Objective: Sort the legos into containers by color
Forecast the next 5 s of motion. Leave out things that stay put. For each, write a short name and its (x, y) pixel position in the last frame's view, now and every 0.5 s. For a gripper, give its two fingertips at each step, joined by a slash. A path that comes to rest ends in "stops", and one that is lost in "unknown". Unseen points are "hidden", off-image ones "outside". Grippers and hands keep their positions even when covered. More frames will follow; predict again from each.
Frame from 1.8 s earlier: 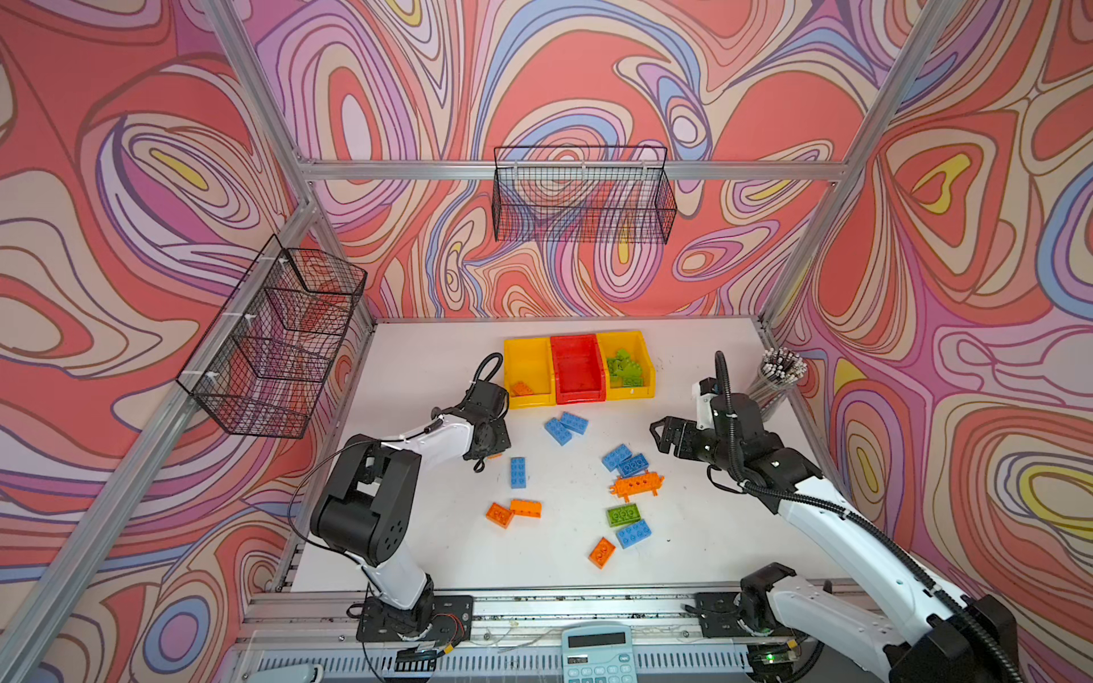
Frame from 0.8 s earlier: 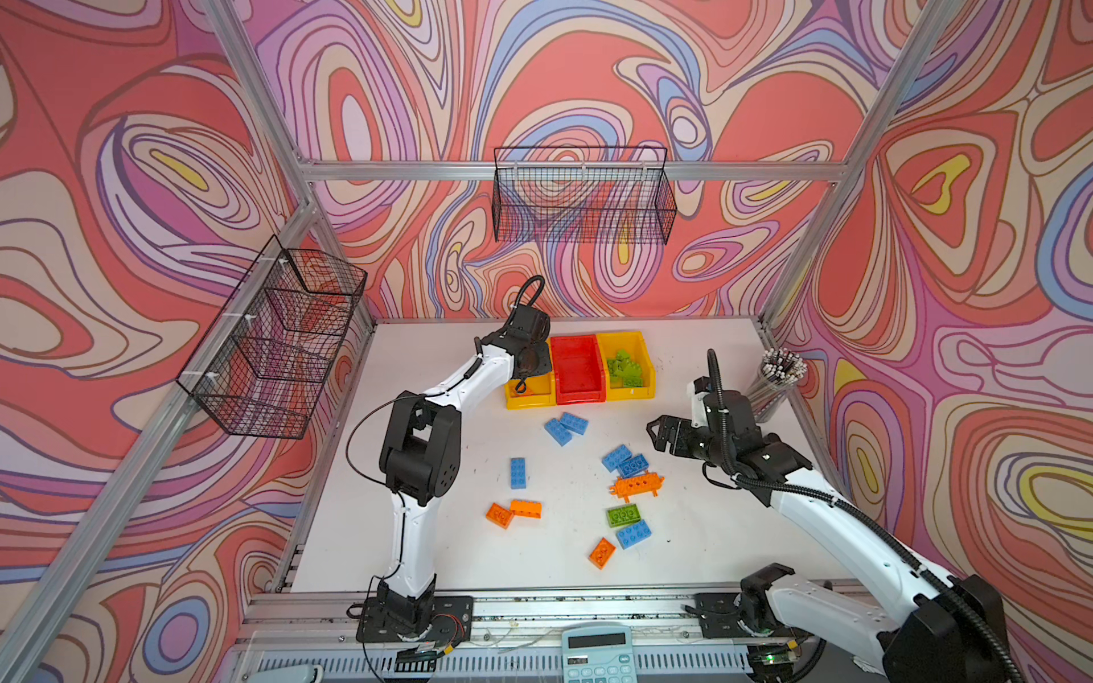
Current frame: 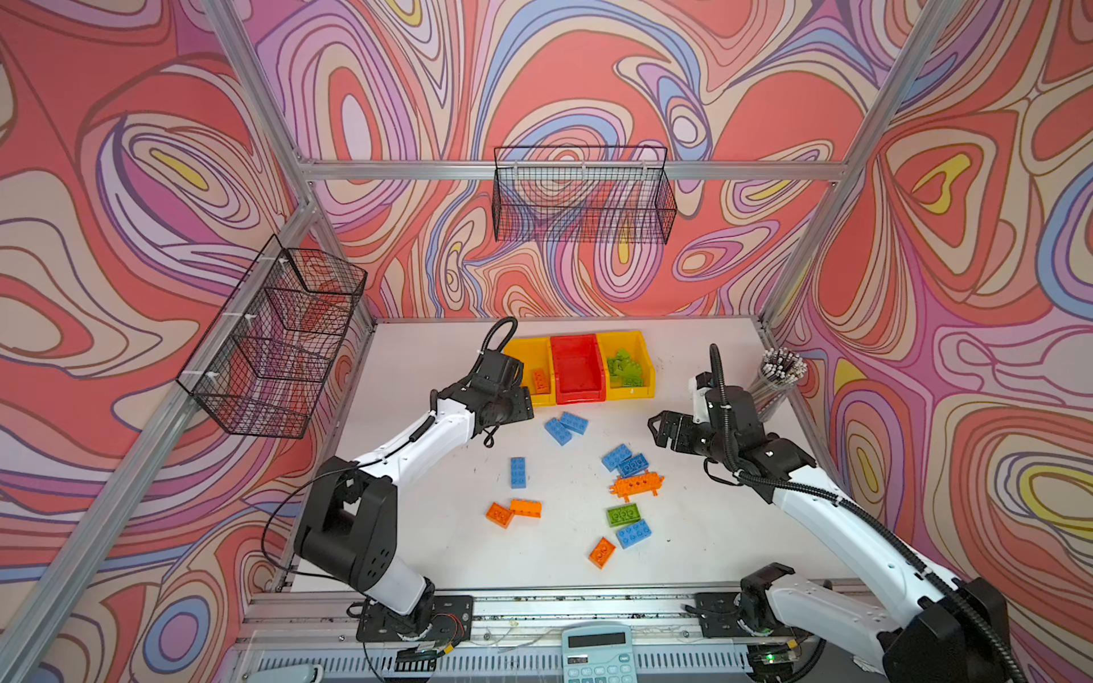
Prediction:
robot's left gripper: (499, 410)/(529, 404) (508, 456)/(537, 453) (500, 473)/(530, 470) (499, 510)/(537, 509) (510, 506)/(549, 506) (516, 507)/(554, 507) (526, 518)/(560, 518) (516, 511)/(549, 508) (523, 502)/(540, 502) (529, 480)/(537, 480) (532, 388)/(540, 387)

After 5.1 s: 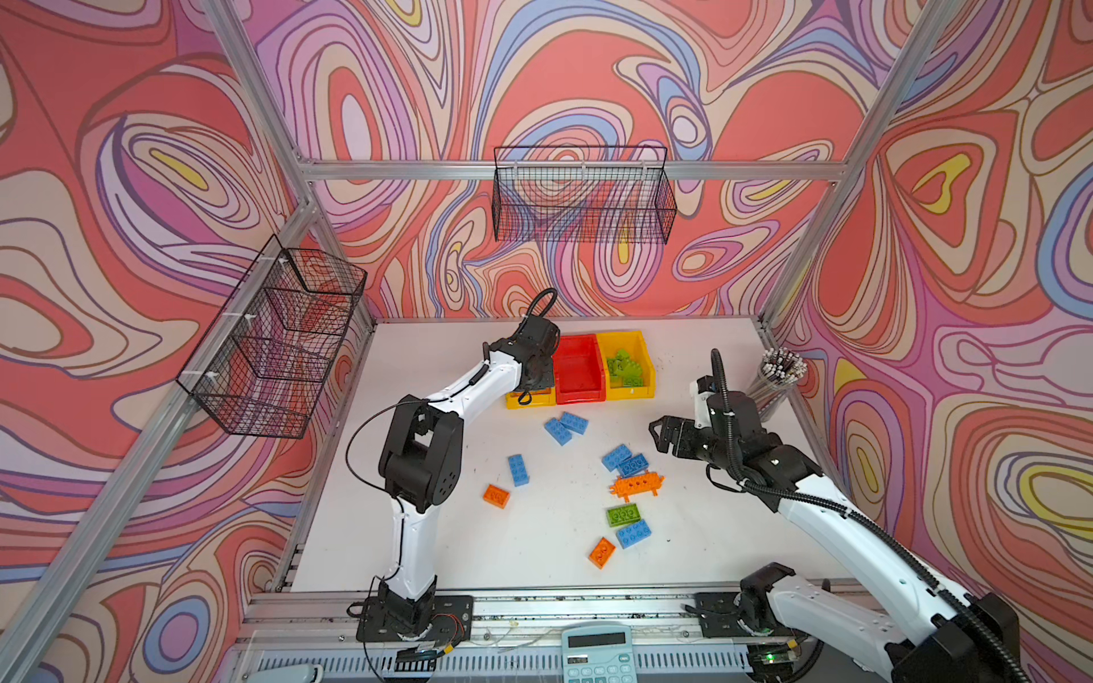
robot's left gripper: (531, 380)/(539, 379) (521, 374)/(545, 371) (479, 447)/(514, 439) (481, 480)/(513, 472) (485, 496)/(517, 490) (483, 504)/(512, 499) (487, 500)/(506, 497) (489, 493)/(508, 490) (488, 492)/(507, 489) (486, 491)/(505, 489) (505, 415)/(523, 413)

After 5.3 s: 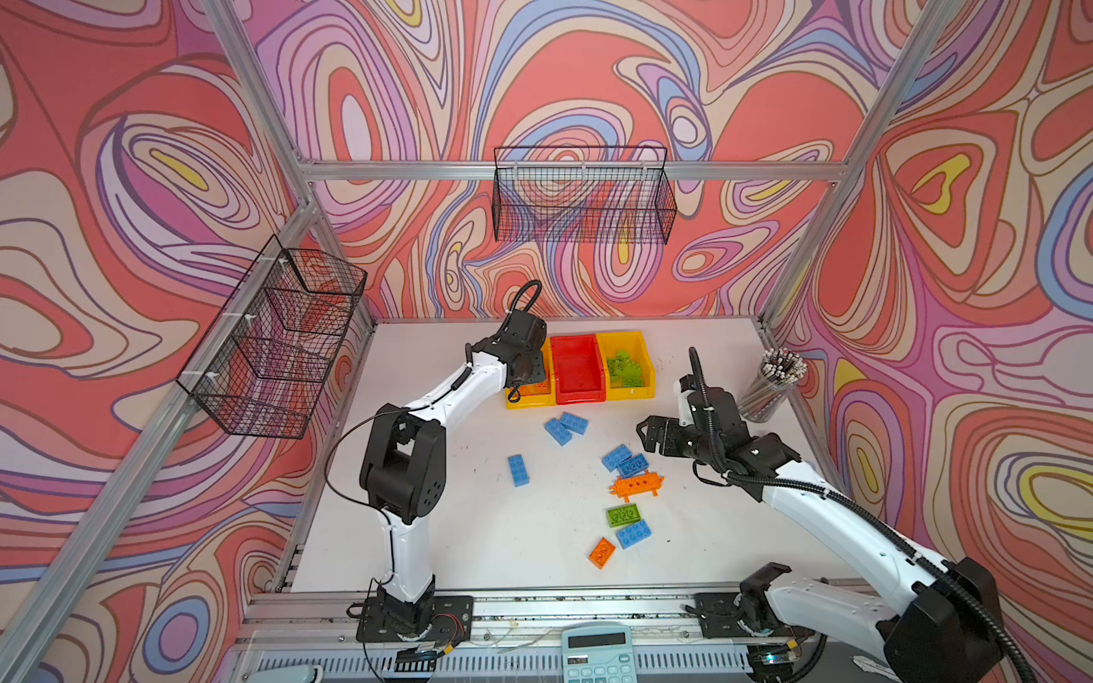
robot's left gripper: (520, 373)/(537, 370) (524, 366)/(548, 362) (509, 394)/(537, 389) (500, 460)/(529, 455) (512, 466)/(537, 462) (518, 470)/(533, 468) (517, 469)/(533, 467) (505, 461)/(546, 457) (507, 465)/(548, 467) (561, 513)/(596, 537) (580, 527)/(613, 552)
robot's right gripper: (638, 427)/(676, 431) (638, 421)/(677, 424) (639, 422)/(677, 425) (641, 424)/(679, 427) (646, 430)/(684, 434) (645, 434)/(683, 438) (642, 434)/(680, 439) (635, 462)/(673, 466) (619, 480)/(658, 481) (624, 454)/(664, 455) (654, 437)/(694, 447)

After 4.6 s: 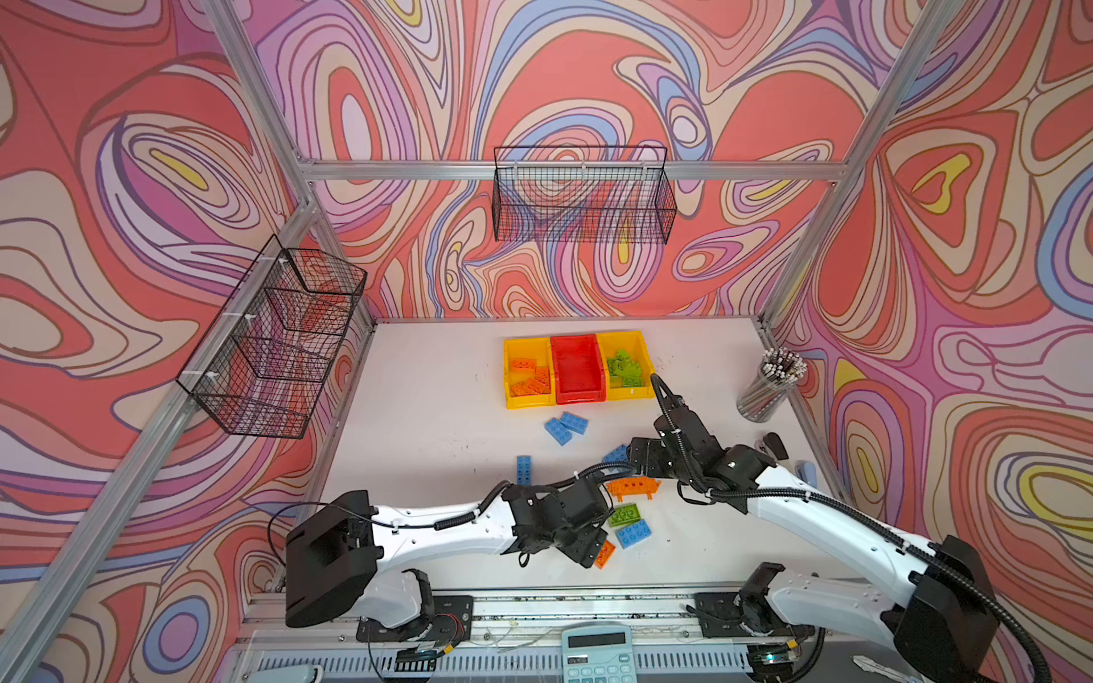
small orange brick: (601, 552) hidden hidden hidden hidden hidden hidden hidden (533, 379) stops
robot's left gripper: (565, 519)/(599, 544) (584, 528)/(617, 553) (586, 541)/(612, 562) (590, 538)/(601, 546) (557, 444)/(569, 447) (529, 378)/(540, 378) (516, 384)/(548, 383) (519, 428)/(559, 429) (537, 464)/(579, 472) (510, 460)/(552, 462) (516, 469)/(543, 469)
robot's right gripper: (628, 450)/(669, 452) (658, 435)/(697, 445) (662, 433)/(701, 443) (661, 435)/(700, 445) (654, 428)/(691, 437) (642, 422)/(678, 431) (639, 426)/(675, 435) (647, 434)/(684, 443) (655, 445)/(692, 454) stops

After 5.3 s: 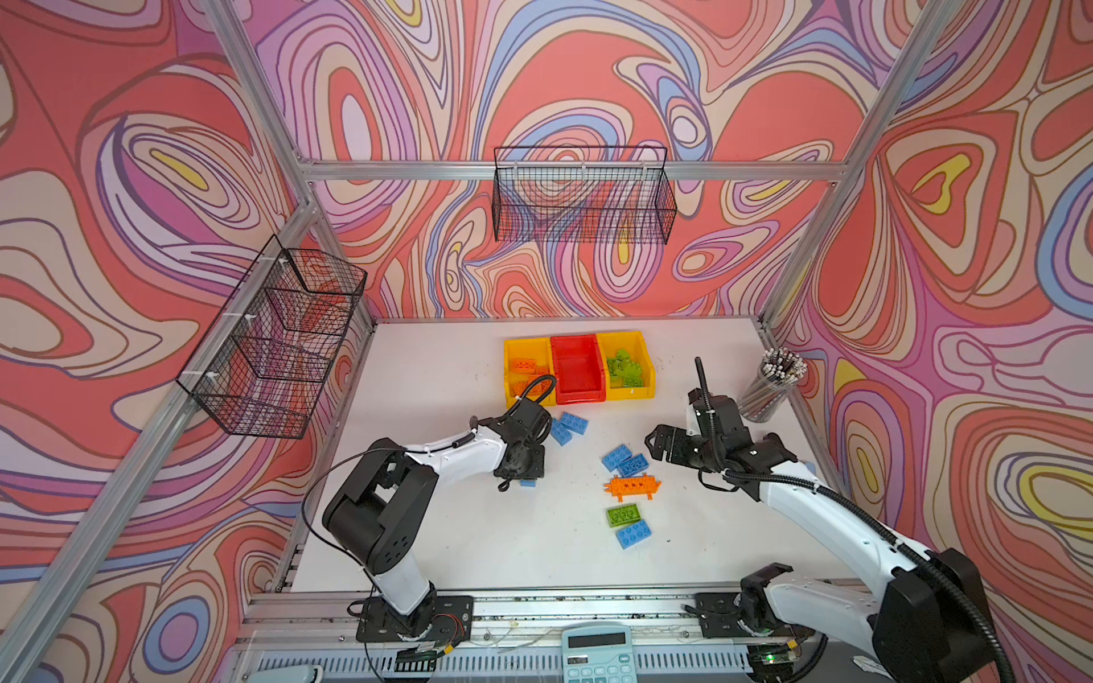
long blue brick: (528, 471) (542, 439) (556, 411) (570, 383) stops
orange lego chassis: (632, 487) (632, 487) (632, 487) (632, 487) (632, 487) (632, 487) (626, 487) (610, 490) (600, 495) stops
robot's left gripper: (524, 470)/(534, 470) (559, 391)/(568, 391) (568, 366)/(577, 366) (563, 367)/(587, 366) (549, 382)/(580, 379) (527, 433)/(561, 430) (505, 455)/(546, 452) (480, 467)/(523, 464) (464, 484)/(508, 477) (457, 488)/(500, 478) (456, 489)/(500, 478)
robot's right gripper: (647, 440)/(683, 448) (645, 435)/(681, 442) (649, 431)/(686, 439) (652, 433)/(689, 441) (653, 432)/(691, 441) (655, 437)/(693, 446) (642, 467)/(679, 475) (593, 479)/(630, 479) (577, 487)/(613, 479) (574, 499)/(608, 482) (575, 507)/(607, 486)

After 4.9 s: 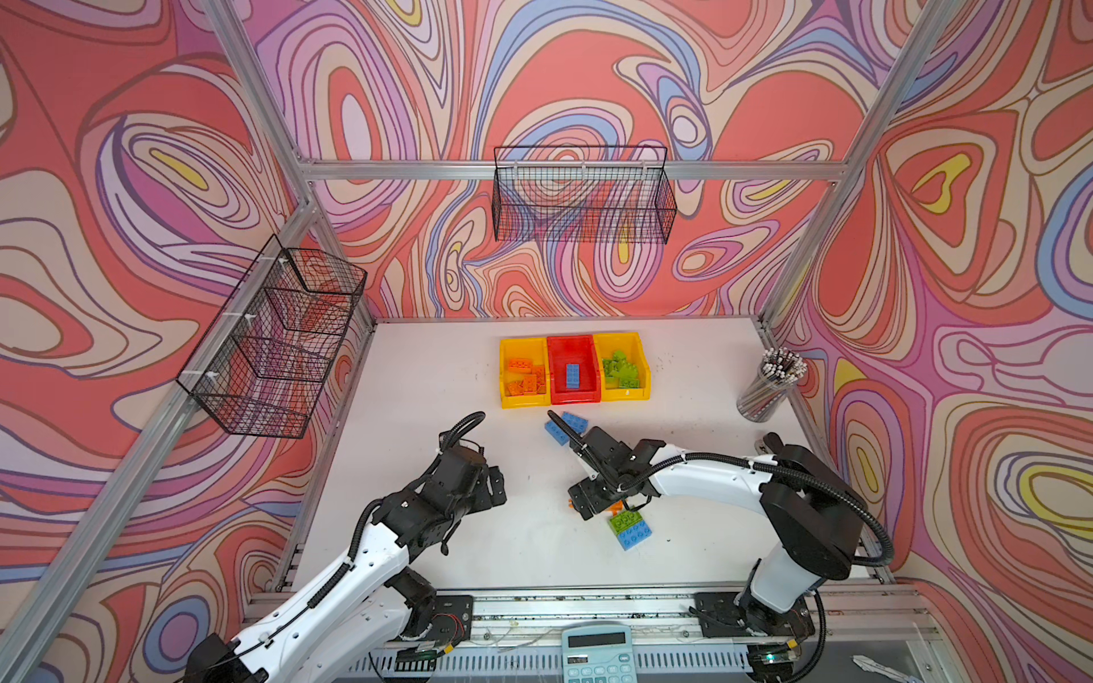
orange lego chassis: (596, 502) (597, 503) (597, 503) (598, 504) (598, 502) (594, 494) (571, 456) (544, 396) (533, 373) stops
robot's left gripper: (456, 489)/(500, 478) (456, 489)/(499, 478) (454, 489)/(498, 478) (455, 489)/(499, 478) (455, 489)/(499, 478) (455, 489)/(498, 478) (454, 488)/(498, 477) (455, 489)/(498, 478) (455, 485)/(499, 475) (459, 478)/(503, 467) (483, 470)/(525, 460)
robot's right gripper: (575, 506)/(607, 486) (563, 490)/(595, 472) (566, 481)/(597, 464) (590, 499)/(613, 483) (586, 508)/(606, 493) (589, 500)/(599, 493) (563, 463)/(573, 456) (534, 381)/(545, 378) (517, 366)/(537, 361) (523, 362)/(552, 355) (585, 413)/(620, 404)

